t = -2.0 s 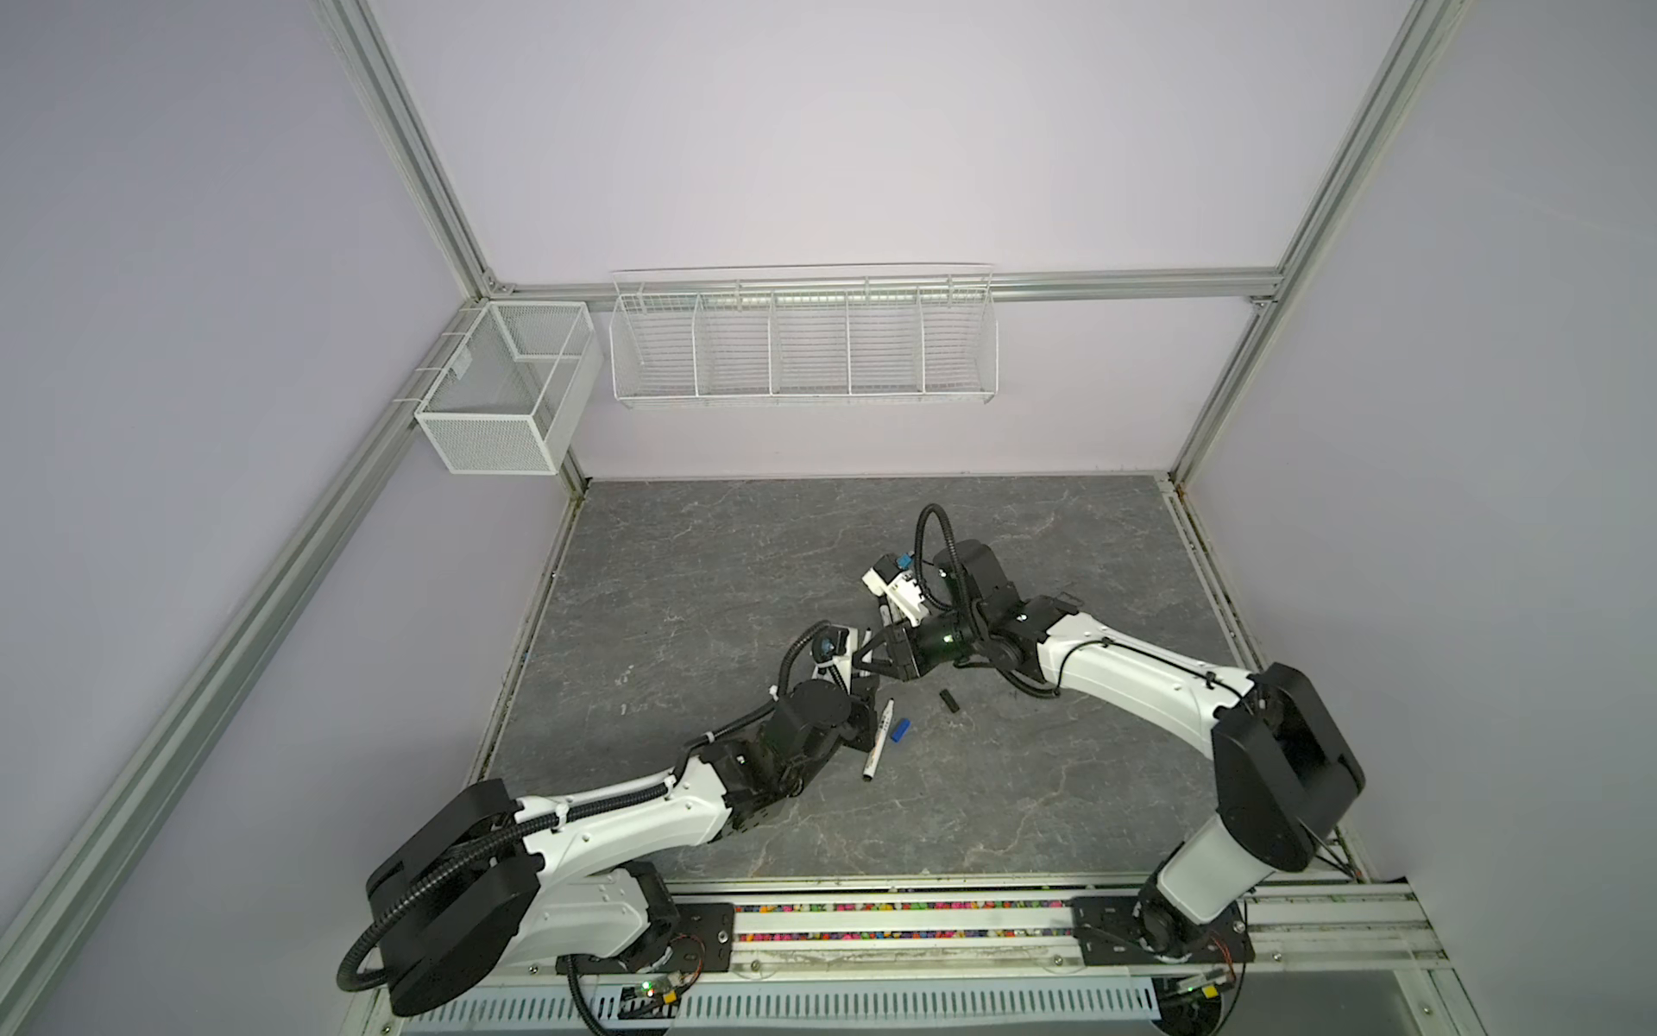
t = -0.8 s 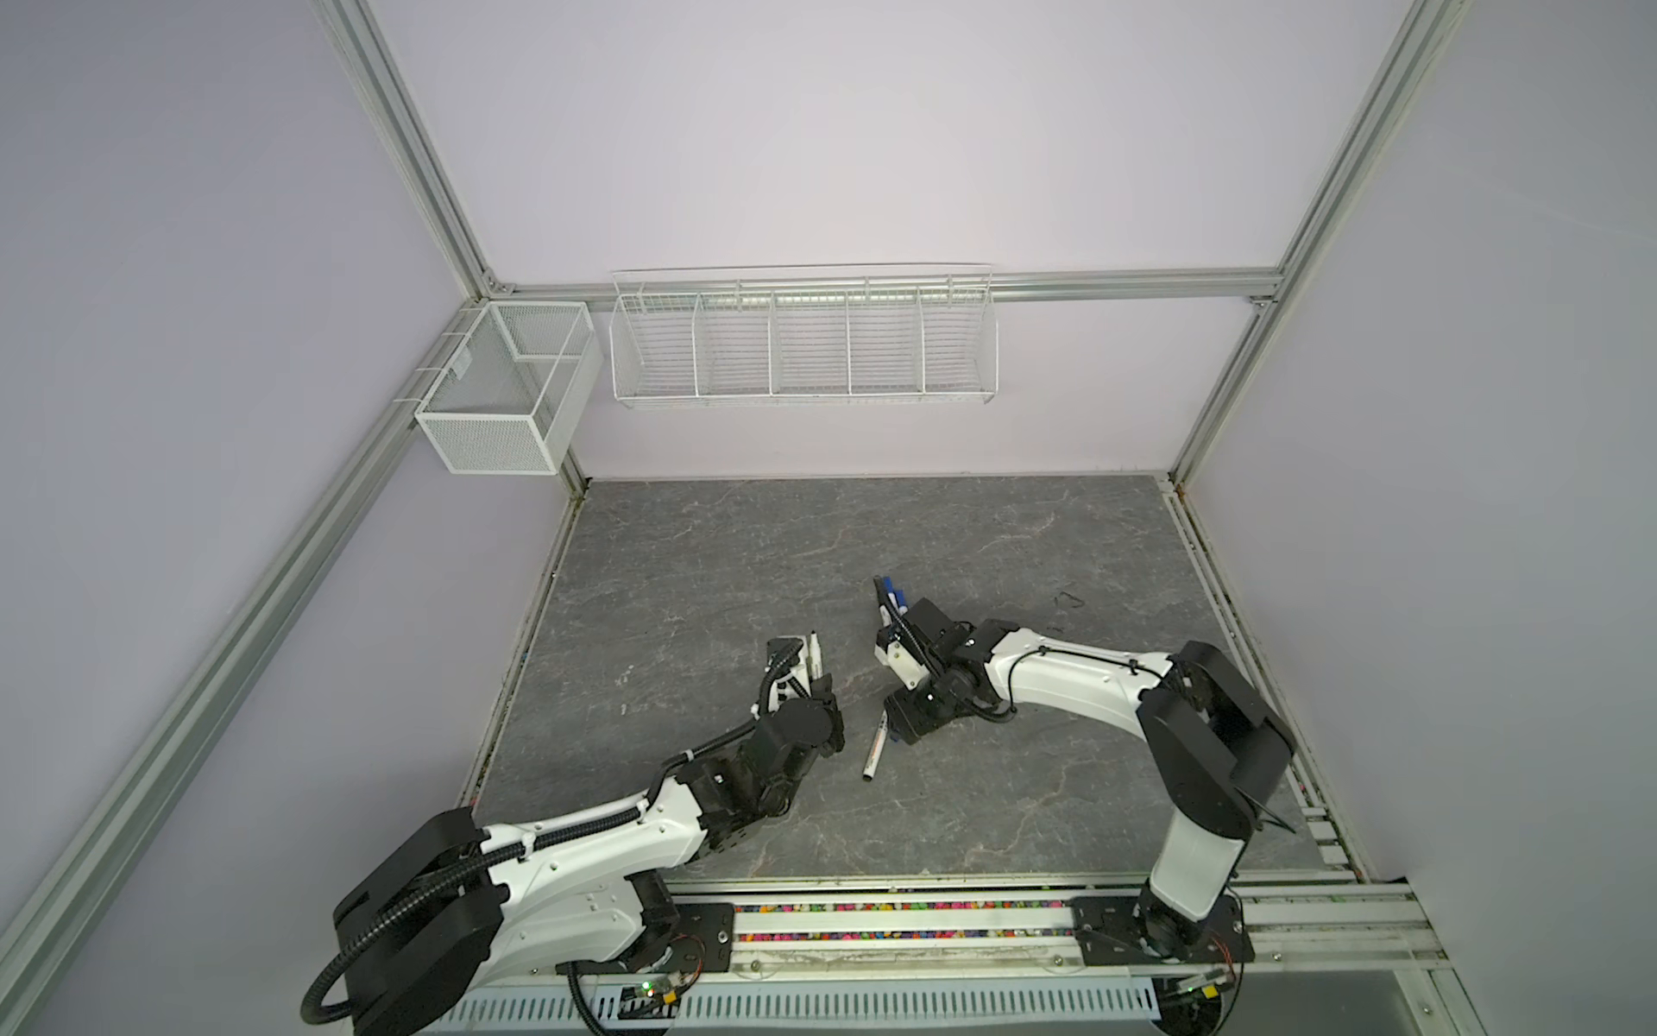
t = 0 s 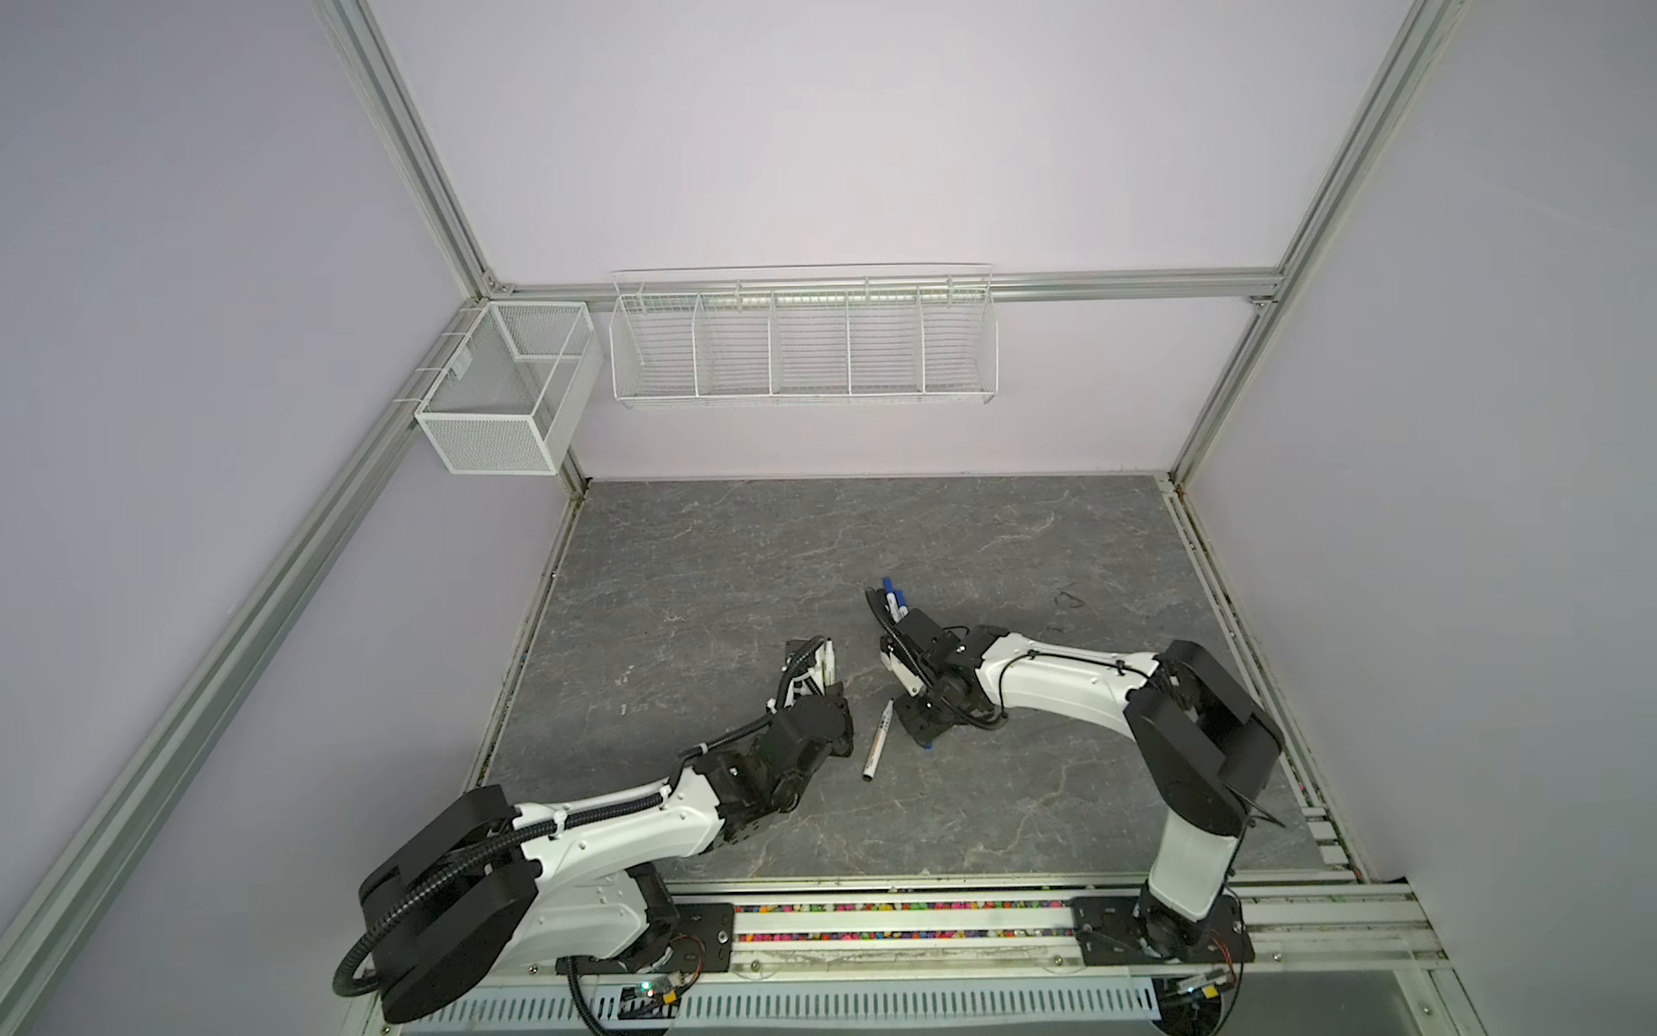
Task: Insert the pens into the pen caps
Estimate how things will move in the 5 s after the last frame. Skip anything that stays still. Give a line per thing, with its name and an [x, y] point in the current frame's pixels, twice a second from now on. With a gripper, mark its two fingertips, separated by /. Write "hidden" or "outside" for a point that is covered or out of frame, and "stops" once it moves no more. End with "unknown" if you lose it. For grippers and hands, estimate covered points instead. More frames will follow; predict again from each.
white marker pen: [828, 673] [836, 671] [839, 671] [863, 679] [882, 683] [885, 683] [883, 679] [886, 667] stops
left gripper: [823, 689]/[839, 689] [828, 689]/[844, 689] [834, 689]/[849, 689] [856, 694]/[871, 697] [874, 696]/[890, 701] [877, 696]/[893, 702] [876, 692]/[891, 697] [881, 675]/[897, 680] stops
right gripper: [898, 728]/[911, 741] [919, 728]/[929, 741] [919, 725]/[929, 738] [917, 682]/[925, 693] [895, 636]/[901, 646] [890, 627]/[895, 637] [886, 625]/[891, 636] [889, 616]/[891, 626] stops

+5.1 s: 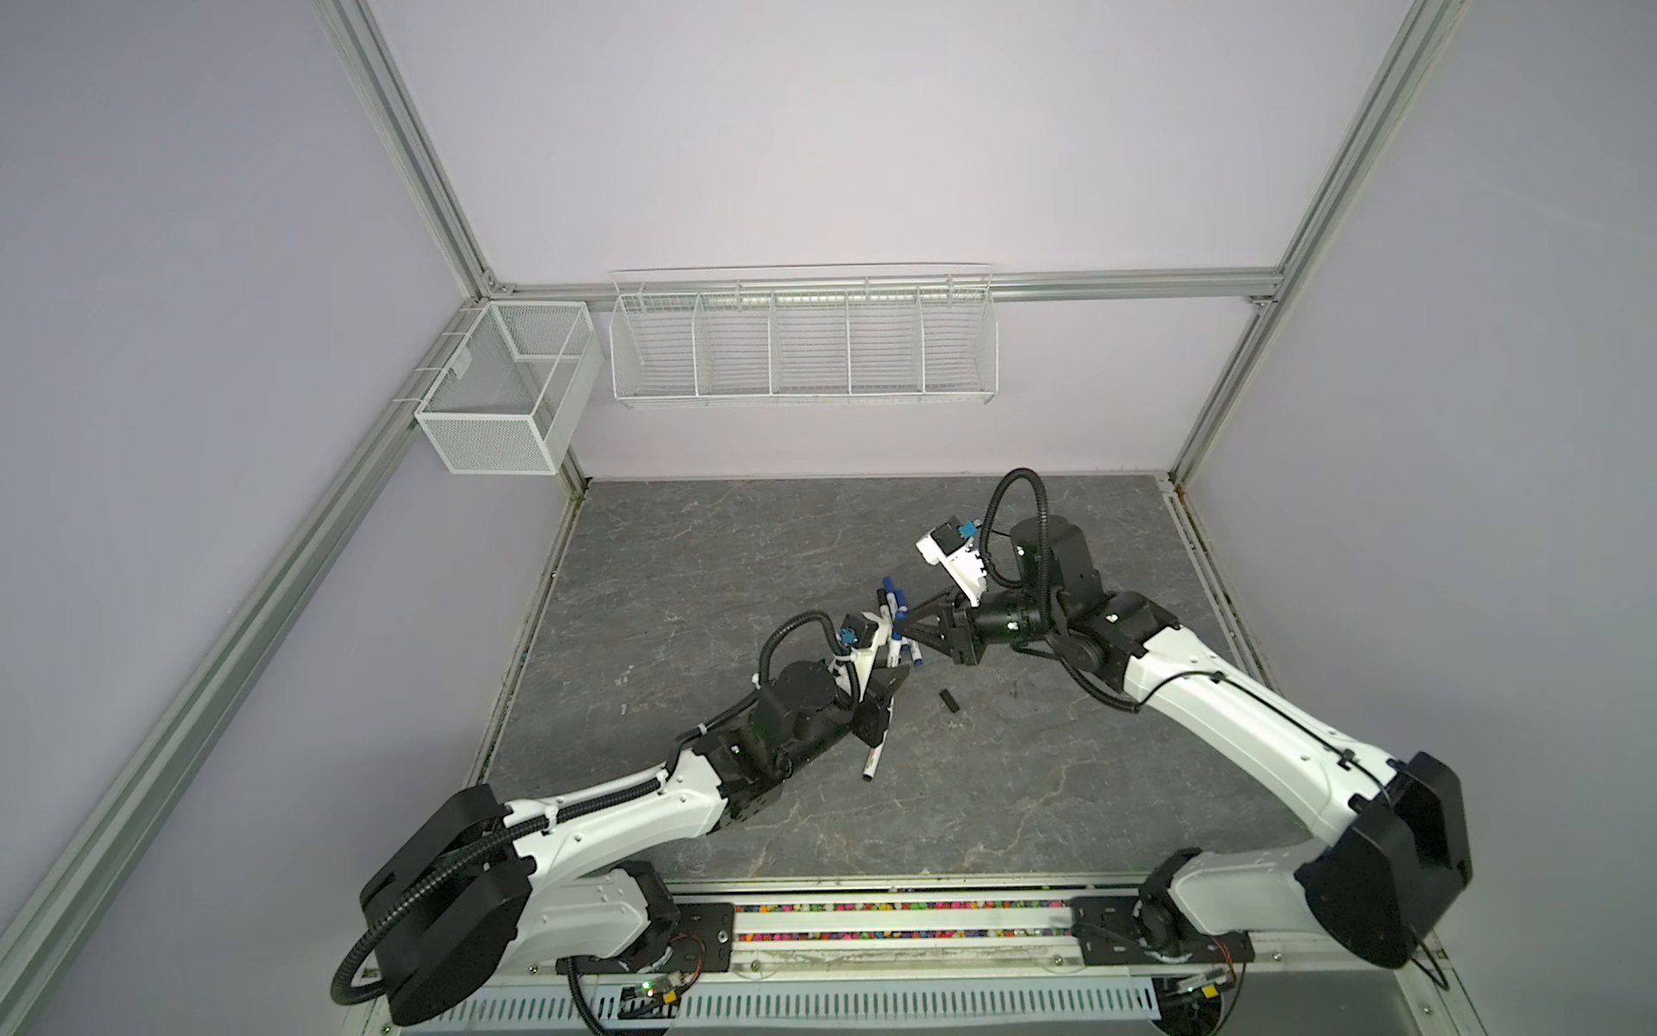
white marker pen: [891, 660] [893, 666] [895, 672] [897, 670] [899, 669] [901, 668] [899, 671] [901, 680] [901, 689] stops
blue pen cap: [898, 627] [903, 632] [907, 638] [906, 639] [905, 638] [904, 637] [904, 637] [908, 647] [909, 655] stops
left gripper: [888, 671]/[904, 676] [889, 674]/[905, 679] [890, 678]/[906, 683] [892, 676]/[907, 681] [894, 676]/[909, 681] [896, 676]/[911, 681] [893, 676]/[909, 681] [896, 686]/[911, 691] [893, 694]/[909, 699] stops
right gripper: [898, 622]/[901, 632] [902, 631]/[906, 641] [905, 640]/[910, 650] [903, 642]/[908, 655] [902, 628]/[907, 643] [901, 615]/[906, 630] [899, 626]/[904, 637] [903, 639]/[908, 649] [904, 647]/[909, 658] stops

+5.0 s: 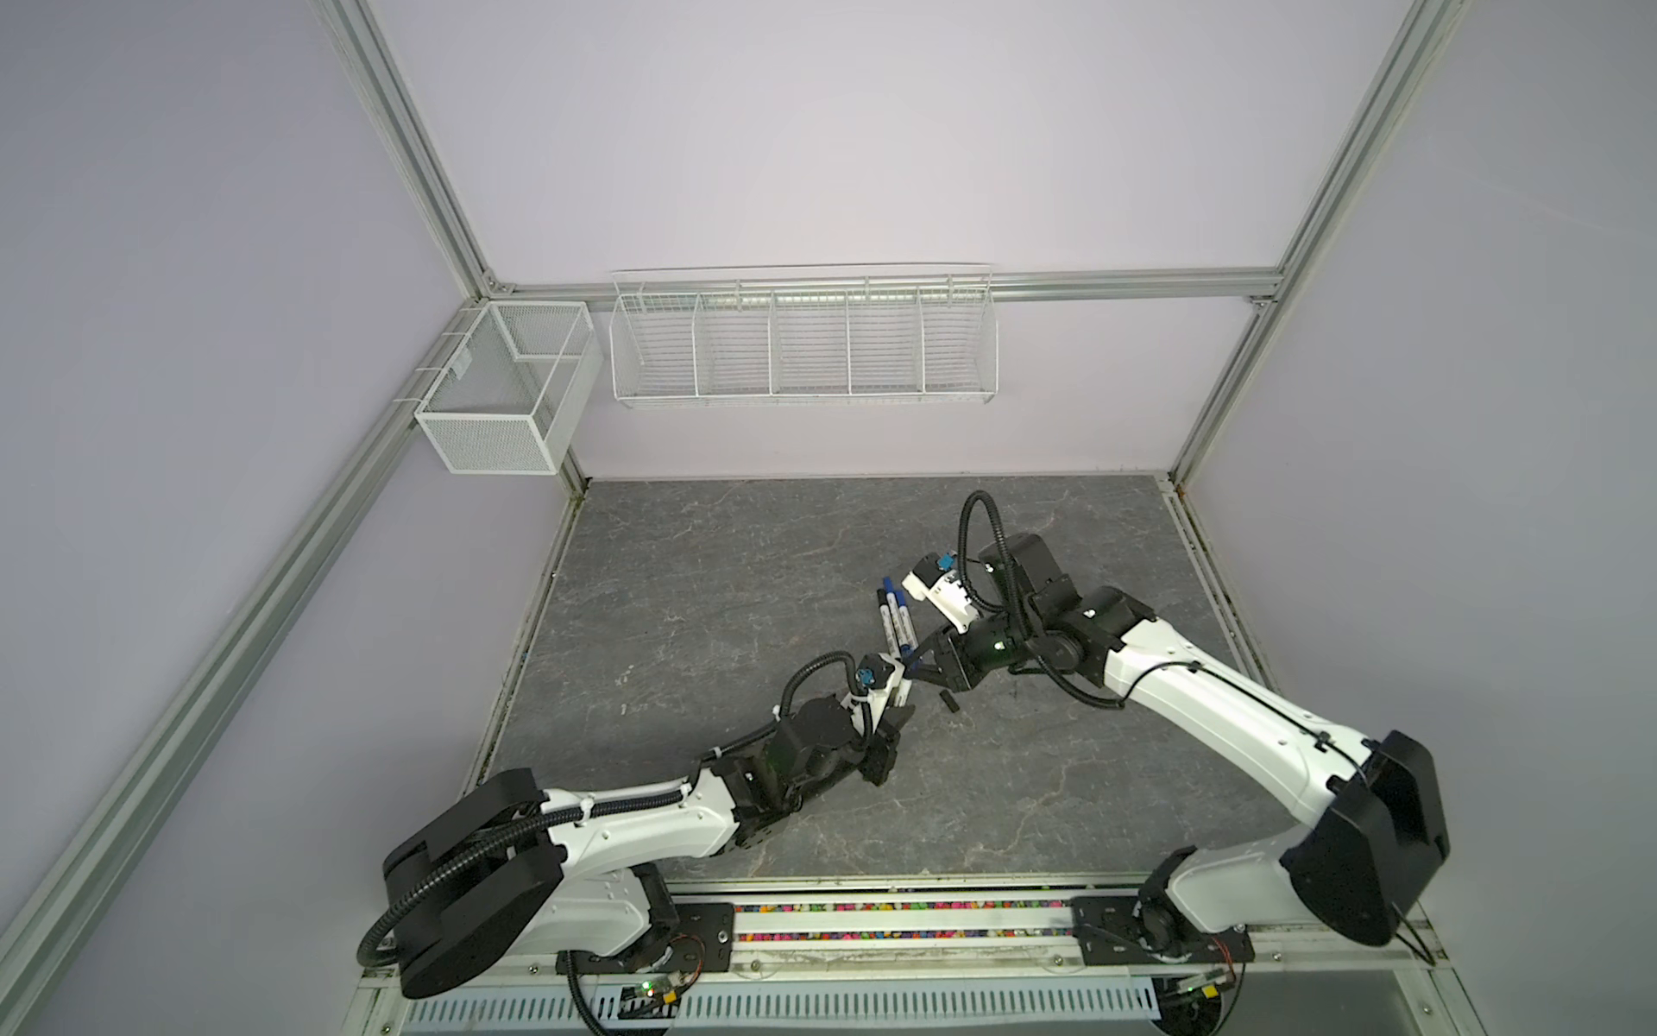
white marker pen: [901, 697] [901, 696] [901, 673] [901, 673] [901, 675] [901, 680] [901, 690] [886, 712] [870, 699] [872, 684] [887, 657]
blue pen cap: [911, 666] [910, 664] [904, 640] [904, 642] [904, 644] [907, 649] [911, 659] [893, 685] [876, 671] [879, 655] [888, 625]
left gripper: [893, 704]/[909, 710] [893, 703]/[909, 708] [894, 679]/[909, 684] [895, 679]/[911, 684] [896, 680]/[911, 685] [895, 686]/[911, 691] [894, 697]/[909, 702] [879, 718]/[894, 723] [865, 704]/[880, 709] [867, 689]/[883, 694] [884, 662]/[899, 667]
right gripper: [906, 660]/[911, 671] [908, 664]/[913, 675] [914, 666]/[924, 681] [899, 631]/[906, 644] [893, 621]/[898, 632] [899, 632]/[904, 643] [903, 647]/[908, 660] [887, 667]/[894, 678] [870, 652]/[876, 663] [872, 639]/[878, 649] [903, 613]/[908, 625]

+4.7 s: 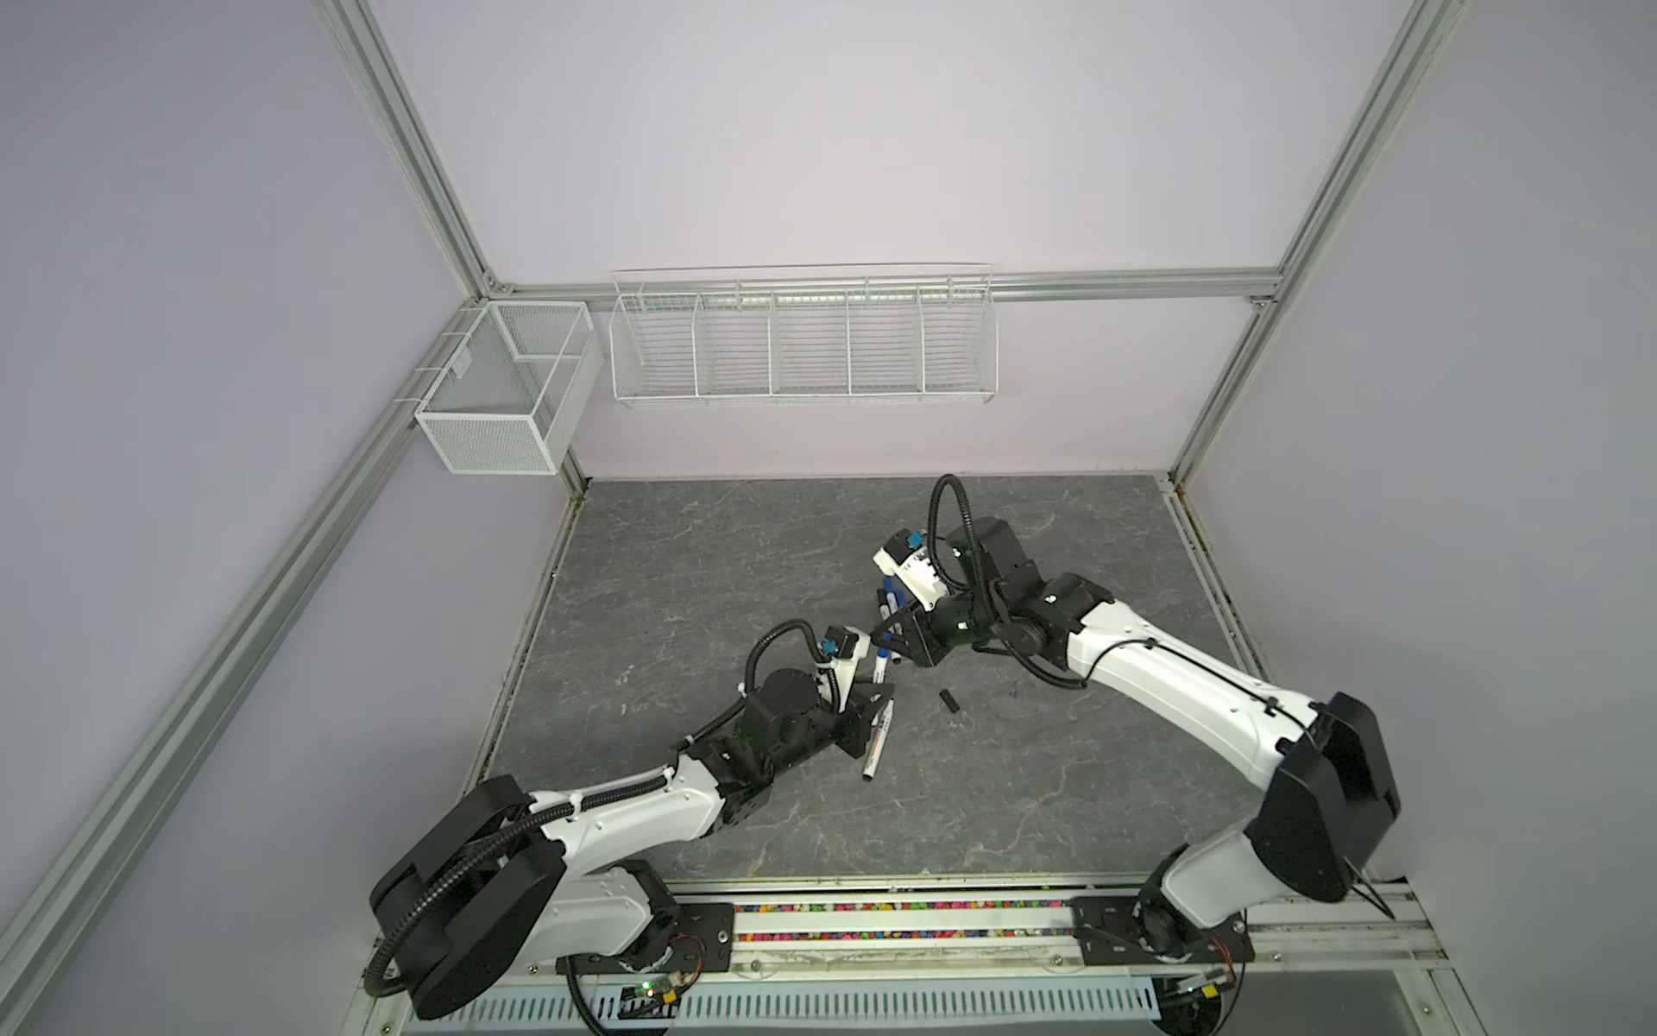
white marker pen: [875, 679] [896, 642] [864, 617] [870, 640] [873, 637] [891, 622] [886, 622] [889, 621] [893, 616] [897, 612] [914, 610]
blue pen cap: [883, 650] [891, 609] [856, 581] [862, 603] [866, 599] [883, 578] [880, 580] [887, 579] [891, 575] [892, 571] [908, 572]
left gripper: [870, 684]/[886, 689] [893, 647]/[909, 653] [863, 627]/[878, 626] [864, 647]/[881, 645] [867, 644]/[885, 644] [891, 627]/[898, 637] [886, 627]/[893, 637] [889, 626]/[896, 637] [891, 622]/[898, 635] [888, 619]/[891, 643] [880, 655]/[890, 674]
right gripper: [875, 635]/[880, 645] [922, 598]/[927, 611] [946, 602]/[951, 612] [949, 620]/[954, 630] [935, 637]/[940, 648] [896, 650]/[904, 663] [883, 647]/[891, 660] [889, 653]/[896, 663] [891, 653]/[898, 663] [893, 646]/[903, 653] [912, 641]/[923, 645]

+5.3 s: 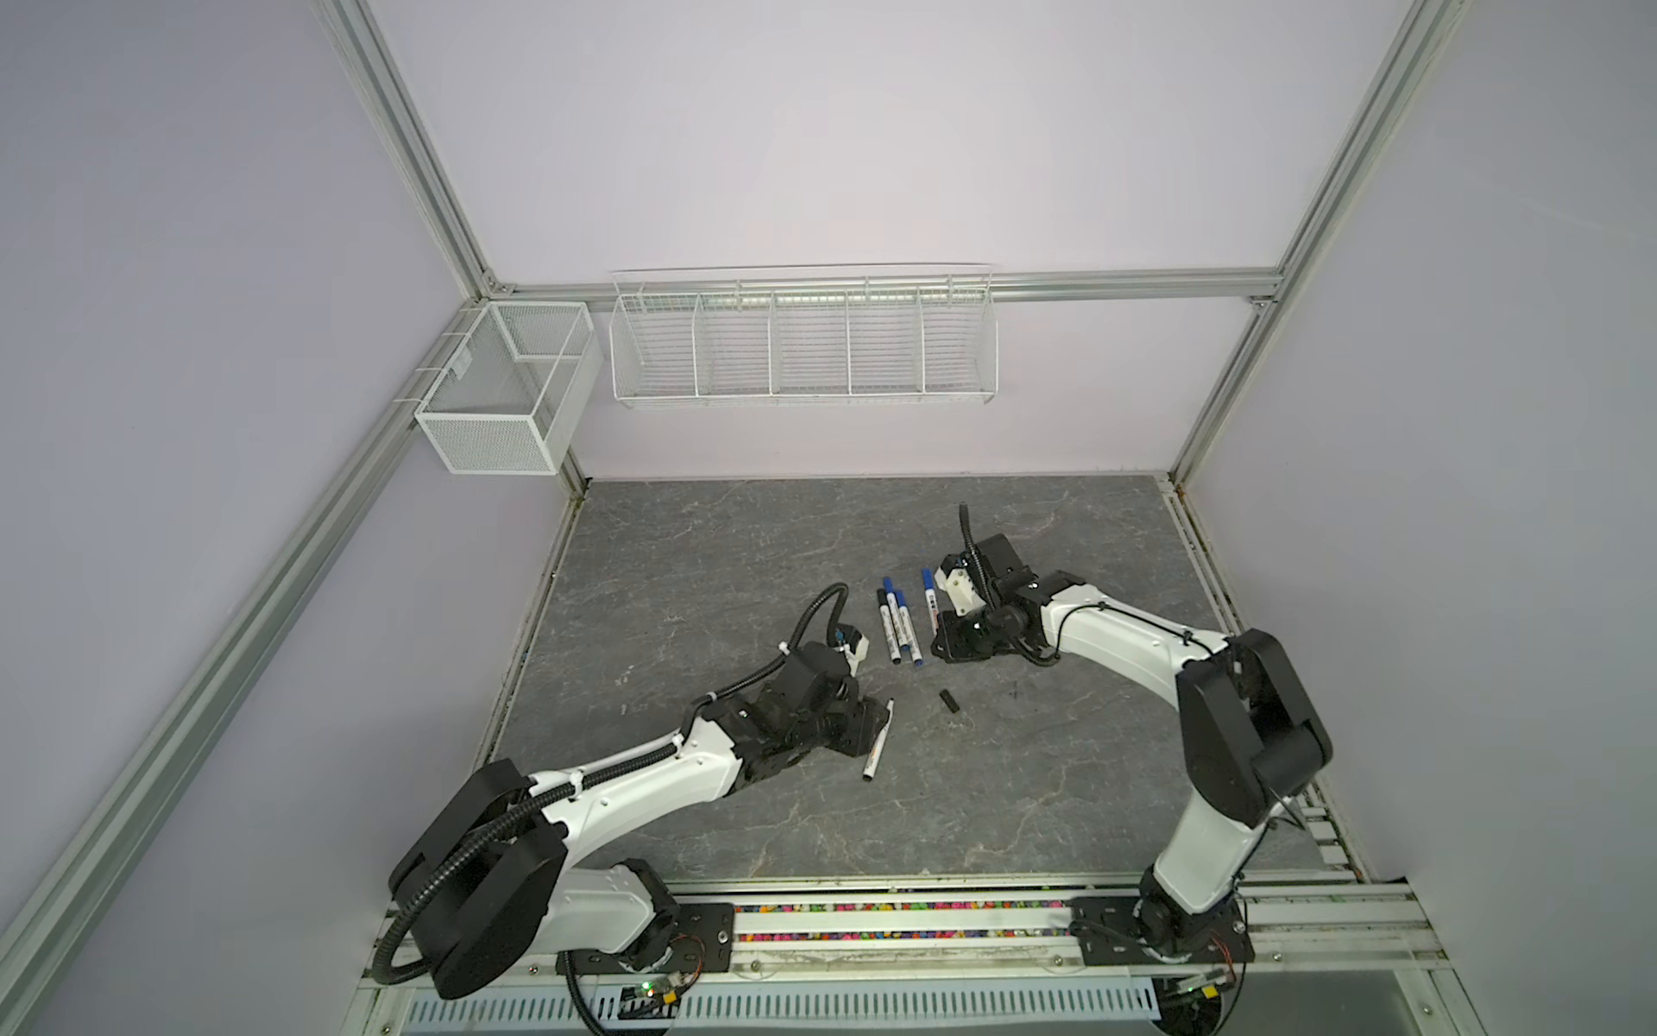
white marker pen: [878, 741] [878, 741] hidden hidden [896, 679] [896, 677] [896, 678] [896, 679] [872, 660] stops
left gripper: [867, 710]/[888, 717] [867, 743]/[893, 751] [871, 741]/[889, 747] [876, 736]/[891, 741] [883, 700]/[898, 706] [886, 686]/[901, 692] [887, 688]/[903, 693] [888, 689]/[904, 694] [862, 681]/[877, 684] stops
right gripper: [932, 640]/[945, 642] [922, 647]/[940, 653] [933, 644]/[947, 655] [940, 645]/[951, 658] [908, 649]/[917, 662] [891, 650]/[899, 663] [890, 650]/[897, 663] [893, 652]/[900, 665] [947, 666]/[957, 682] [956, 695]/[970, 710] [937, 696]/[955, 710]

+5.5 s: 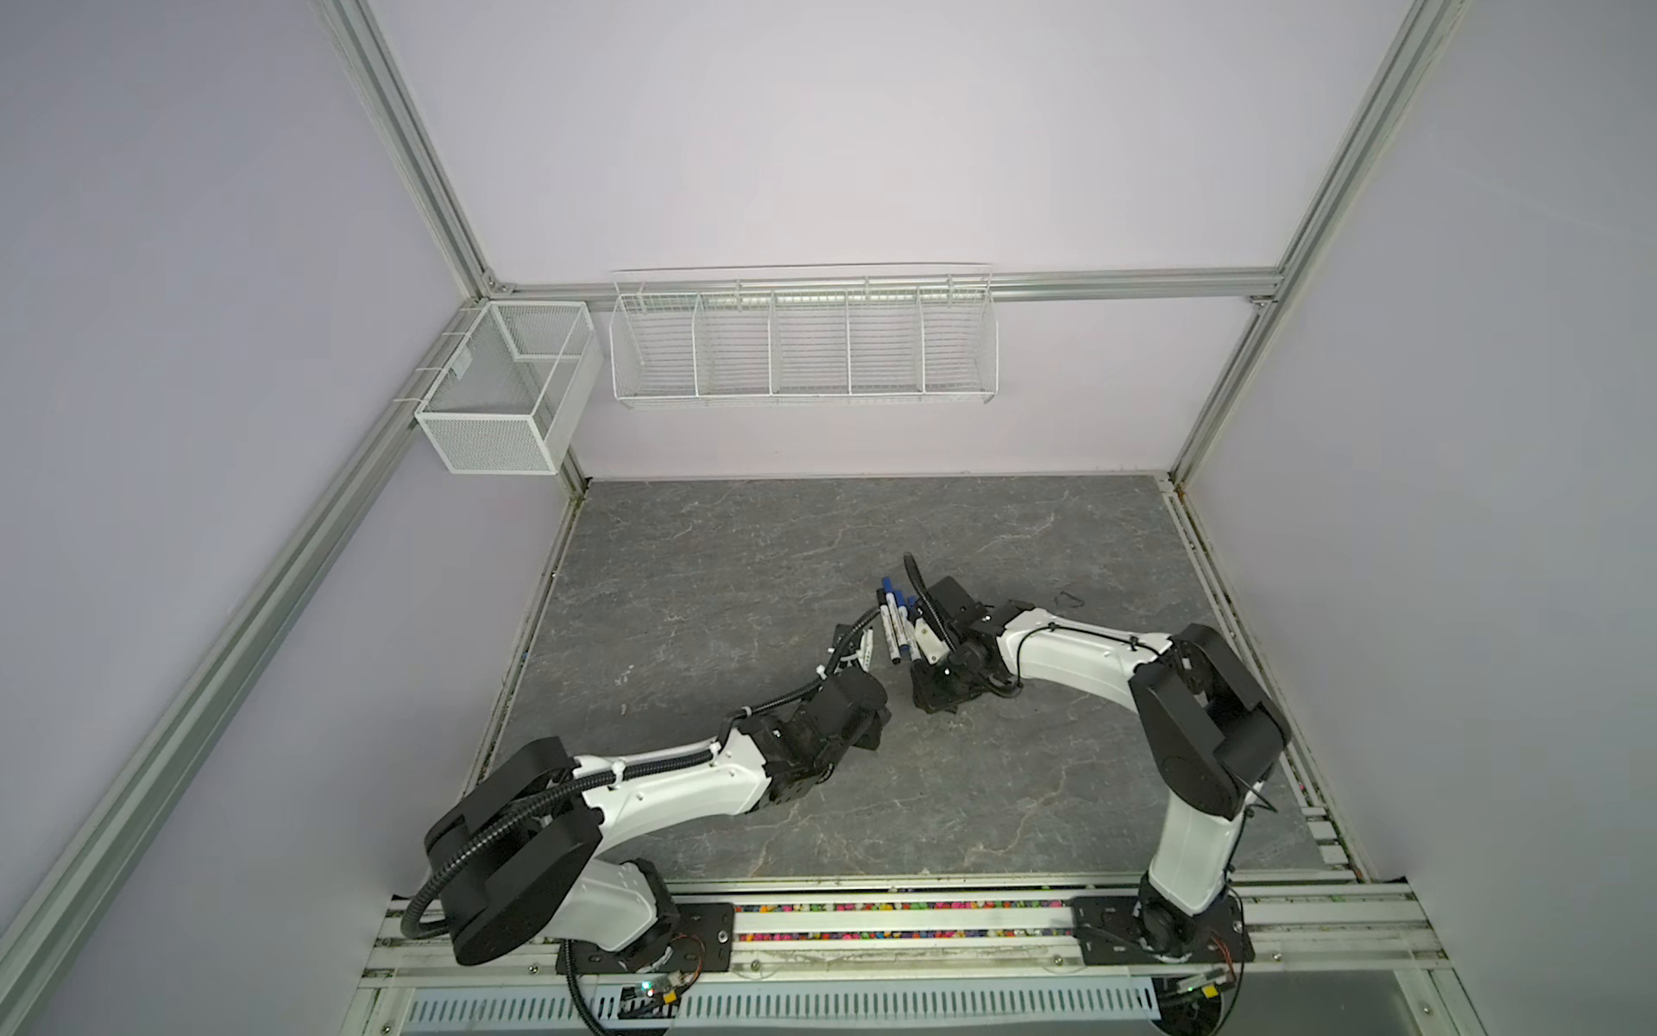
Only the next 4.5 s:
white marker pen: [865, 660] [871, 660] [875, 661] [875, 663] [883, 668] [906, 694] stops
black pen cap: hidden hidden [1023, 767] hidden hidden [955, 611] [933, 628] [924, 635] stops
left gripper: [857, 679]/[873, 681] [863, 676]/[878, 679] [865, 676]/[880, 679] [865, 679]/[880, 681] [873, 681]/[886, 686] [893, 710]/[909, 717] stops
right gripper: [919, 697]/[940, 710] [937, 733]/[956, 751] [996, 750]/[1016, 764] [1033, 769]/[1049, 780] [1018, 749]/[1030, 759] [950, 606]/[955, 616] [928, 623]/[933, 633] [919, 629]/[924, 640] stops

